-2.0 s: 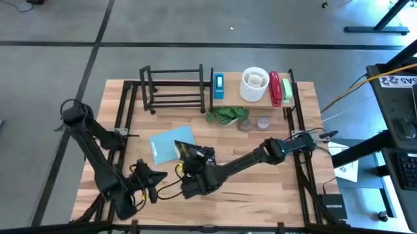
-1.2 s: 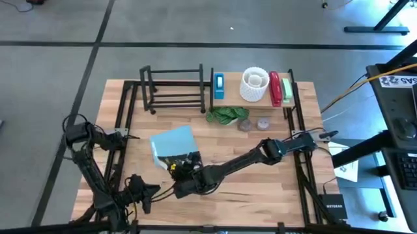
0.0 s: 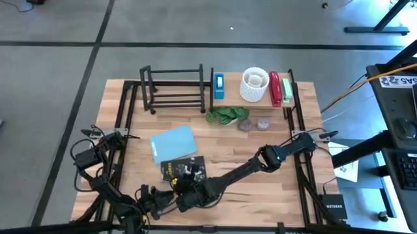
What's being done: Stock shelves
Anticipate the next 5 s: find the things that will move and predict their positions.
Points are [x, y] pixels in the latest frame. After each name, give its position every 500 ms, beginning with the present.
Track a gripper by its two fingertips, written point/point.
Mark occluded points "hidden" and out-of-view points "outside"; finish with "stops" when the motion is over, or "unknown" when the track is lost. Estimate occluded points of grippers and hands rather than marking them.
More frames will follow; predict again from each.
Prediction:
black paperback book: [184, 170] [186, 168] [183, 157] [185, 159] [188, 165] [191, 164] [194, 164] [194, 155] [191, 159] [188, 162] [187, 159]
left gripper: [175, 192]/[175, 195] [173, 193]/[173, 198] [170, 185]/[171, 191] [167, 189]/[166, 192] [139, 164]/[141, 170] [154, 164]/[155, 170] [170, 169]/[166, 175] [171, 157]/[169, 166] [172, 157]/[170, 164] stops
right gripper: [184, 174]/[184, 176] [186, 172]/[186, 174] [186, 161]/[186, 163] [186, 162]/[186, 164] [188, 166]/[188, 169] [190, 165]/[190, 168] [193, 166]/[193, 168] [194, 158]/[194, 161] [194, 162]/[194, 165] stops

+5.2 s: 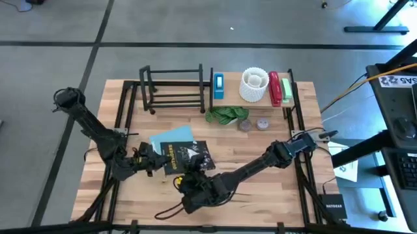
black paperback book: [188, 158] [165, 116] [169, 96] [183, 92] [170, 66] [173, 82] [175, 99] [180, 111] [185, 119] [189, 127] [188, 125]
left gripper: [171, 158]/[170, 161] [147, 116]/[146, 118] [151, 92]/[150, 95] [169, 83]/[168, 86] [158, 57]/[157, 60] [158, 74]/[157, 77] [158, 91]/[157, 93] [163, 101]/[161, 104] [170, 108]/[169, 111] [174, 115]/[173, 118] [173, 115]/[172, 117]
right gripper: [192, 161]/[193, 168] [212, 163]/[216, 174] [217, 168]/[220, 179] [225, 177]/[227, 187] [227, 164]/[229, 175] [216, 131]/[218, 144] [204, 98]/[206, 112] [198, 90]/[201, 102] [195, 100]/[200, 108] [195, 101]/[202, 112] [194, 111]/[201, 121]

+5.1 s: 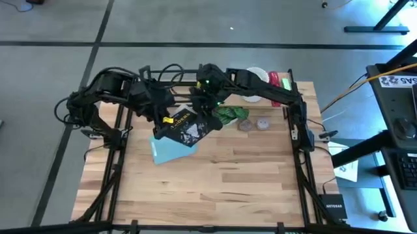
black paperback book: [188, 125] [190, 118] [191, 111] [192, 101] [204, 79] [212, 78] [209, 77] [205, 76] [193, 76] [173, 73] [159, 75]
left gripper: [173, 114]/[172, 117] [175, 107]/[174, 111] [169, 105]/[170, 112] [158, 103]/[161, 114] [152, 92]/[154, 99] [193, 84]/[197, 97] [201, 84]/[204, 95] [203, 87]/[204, 92] [191, 85]/[192, 87] [173, 80]/[175, 80] [159, 78]/[162, 78]
right gripper: [194, 112]/[201, 122] [202, 107]/[203, 110] [202, 101]/[204, 103] [203, 92]/[205, 94] [216, 69]/[217, 71] [223, 66]/[225, 69] [220, 64]/[223, 67] [218, 56]/[220, 64] [223, 44]/[223, 58] [238, 40]/[235, 54] [245, 40]/[240, 54]

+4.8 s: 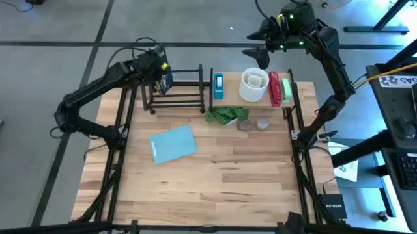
black paperback book: [161, 72] [156, 80] stops
left gripper: [162, 76]/[164, 76] [156, 81]/[159, 81] [154, 81]/[157, 81] [153, 82]/[157, 82] [152, 82]/[156, 82] [149, 79]/[159, 78] [146, 74]/[162, 74] [157, 89]/[172, 89] [161, 121]/[172, 122] [158, 145]/[163, 148] [156, 157]/[154, 163]
right gripper: [246, 37]/[242, 51] [243, 45]/[238, 58] [240, 48]/[237, 61] [240, 49]/[236, 62] [239, 49]/[236, 62] [239, 49]/[236, 62] [239, 49]/[236, 62] [233, 53]/[232, 66] [220, 83]/[226, 96] [209, 103]/[218, 113] [202, 105]/[208, 111]

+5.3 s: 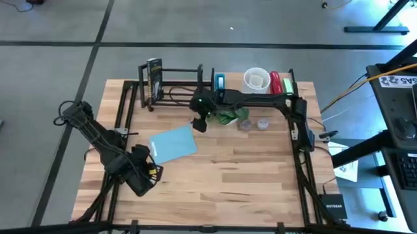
light blue notebook: [173, 144] [173, 144] [173, 144] [173, 145] [174, 147] [177, 153] [176, 154] [176, 159] [177, 163] [176, 140] [173, 102]
left gripper: [155, 164]/[149, 172] [155, 163]/[148, 171] [156, 156]/[150, 165] [159, 147]/[155, 155] [161, 146]/[158, 154] [165, 151]/[162, 157] [162, 149]/[158, 155] [164, 155]/[162, 160] [168, 159]/[168, 162] [168, 139]/[168, 142] [168, 105]/[169, 106]
right gripper: [197, 106]/[202, 109] [191, 110]/[194, 118] [184, 119]/[187, 144] [189, 122]/[193, 160] [188, 126]/[191, 155] [193, 128]/[198, 155] [187, 129]/[192, 156] [187, 130]/[191, 156] [187, 130]/[192, 157] [199, 120]/[205, 147] [210, 110]/[215, 136]

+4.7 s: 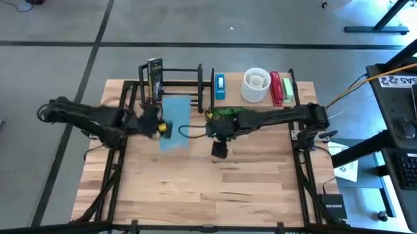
light blue notebook: [175, 124] [172, 88] [167, 75] [163, 79] [161, 81] [160, 81] stops
left gripper: [167, 125]/[167, 128] [169, 91]/[170, 92] [166, 77]/[168, 77] [162, 78]/[165, 78] [160, 79]/[164, 79] [158, 77]/[165, 78] [155, 74]/[164, 76] [153, 70]/[161, 75] [160, 84]/[161, 92] [174, 117]/[168, 126] [180, 128]/[173, 136]
right gripper: [207, 114]/[212, 140] [212, 108]/[217, 133] [215, 106]/[219, 130] [216, 106]/[220, 130] [215, 106]/[219, 130] [214, 106]/[218, 130] [213, 105]/[218, 128] [214, 98]/[222, 115] [235, 87]/[240, 100] [262, 82]/[261, 95] [257, 90]/[259, 102]

